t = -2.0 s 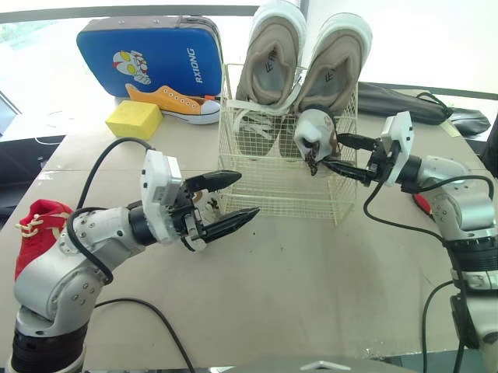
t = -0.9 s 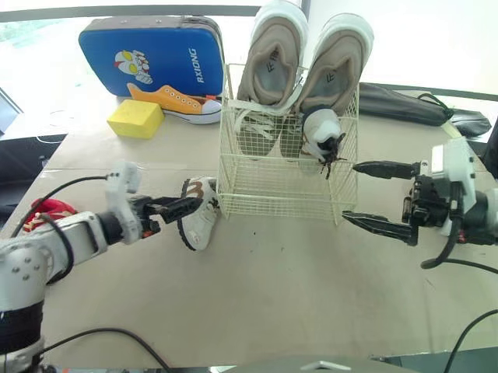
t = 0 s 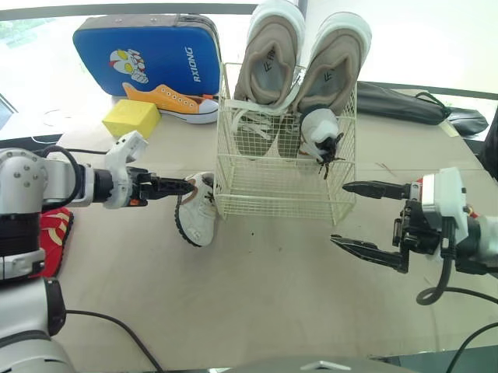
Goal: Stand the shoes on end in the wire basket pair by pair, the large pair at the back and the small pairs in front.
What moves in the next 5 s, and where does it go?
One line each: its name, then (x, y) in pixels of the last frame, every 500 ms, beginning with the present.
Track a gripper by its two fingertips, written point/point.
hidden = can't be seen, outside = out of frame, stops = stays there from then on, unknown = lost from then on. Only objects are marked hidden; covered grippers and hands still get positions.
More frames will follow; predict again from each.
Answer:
small white sneaker: (197, 210) (198, 207) (200, 204) (196, 186) (185, 145) (279, 93) (275, 117) (272, 128) (271, 132) stops
left gripper: (190, 186)/(195, 188) (194, 188)/(199, 190) (198, 190)/(203, 193) (194, 179)/(199, 182) (178, 148)/(183, 151) (255, 101)/(268, 112) (256, 118)/(264, 129) (256, 134)/(264, 150) (256, 149)/(265, 173) (334, 189)/(349, 216) (358, 183)/(374, 209)
right gripper: (342, 186)/(330, 238) (341, 187)/(328, 239) (340, 187)/(327, 240) (339, 188)/(328, 242) (338, 190)/(331, 247) (360, 180)/(345, 235) (388, 173)/(360, 224) (426, 175)/(390, 215) (472, 184)/(430, 207) (484, 230)/(468, 232) (468, 221)/(457, 228)

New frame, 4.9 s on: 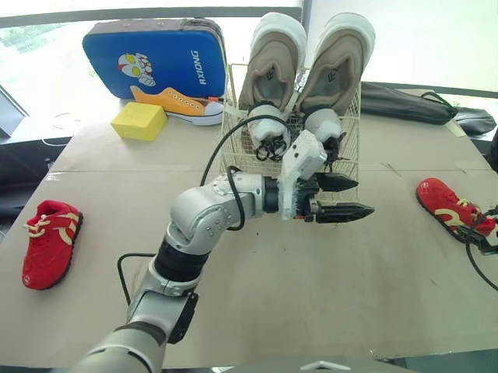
small white sneaker: (268, 133) (264, 132) (263, 132) (262, 132) (264, 133) (264, 133) (261, 134) (258, 134) (255, 135) (260, 135) (261, 135)
small red sneaker: (453, 211) (448, 207) (438, 200) (403, 197) (356, 201) (324, 172) (328, 156) (332, 140) (336, 124) (326, 147) (321, 173)
small red sneaker: (51, 245) (48, 247) (47, 248) (45, 248) (46, 247) (47, 245) (44, 247) (41, 249) (38, 252) (44, 247) (44, 246)
left gripper: (359, 183)/(374, 210) (357, 181)/(373, 207) (333, 183)/(340, 203) (317, 182)/(319, 196) (315, 180)/(319, 189) (310, 152)/(314, 157) (284, 166)/(292, 177) (258, 180)/(270, 197) (232, 194)/(247, 218) (235, 183)/(253, 211) (242, 183)/(260, 212)
right gripper: (467, 223)/(456, 228) (472, 215)/(459, 228) (477, 200)/(470, 211) (452, 170)/(451, 193) (407, 142)/(408, 185) (402, 118)/(392, 161) (388, 120)/(381, 152) (375, 122)/(369, 144) (362, 124)/(357, 135) (351, 146)/(346, 155) (342, 172)/(335, 183)

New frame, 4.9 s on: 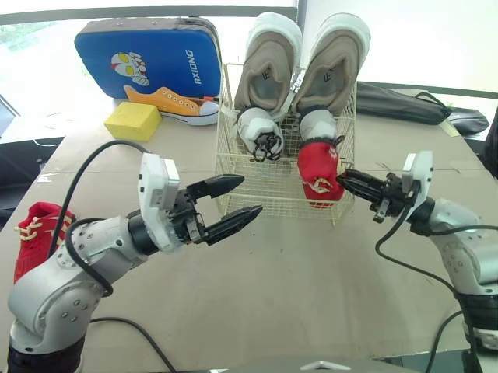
small white sneaker: (319, 138) (319, 138) (316, 137) (317, 137) (316, 137) (322, 138) (325, 138) (325, 138) (333, 138) stops
small white sneaker: (261, 135) (261, 135) (258, 135) (259, 134) (258, 135) (264, 135) (267, 134) (267, 134) (277, 136) stops
small red sneaker: (321, 173) (321, 176) (318, 177) (319, 178) (318, 177) (324, 179) (326, 179) (327, 179) (333, 179) stops
small red sneaker: (44, 246) (45, 246) (40, 248) (40, 248) (40, 249) (71, 244) (163, 214) (221, 153) (253, 141) (265, 161) (264, 170)
left gripper: (244, 179)/(263, 207) (234, 201)/(249, 232) (144, 215)/(155, 226) (44, 233)/(49, 233) (28, 243)/(32, 245) (66, 244)/(69, 247) (153, 218)/(158, 222) (200, 161)/(211, 170) (229, 149)/(243, 163) (242, 163)/(256, 188) (236, 184)/(252, 205)
right gripper: (342, 171)/(336, 179) (343, 175)/(328, 201) (332, 157)/(322, 207) (309, 157)/(311, 223) (297, 169)/(306, 237) (301, 172)/(308, 238) (309, 171)/(311, 234) (346, 169)/(335, 224) (371, 170)/(352, 221) (378, 176)/(357, 226) (379, 188)/(358, 236)

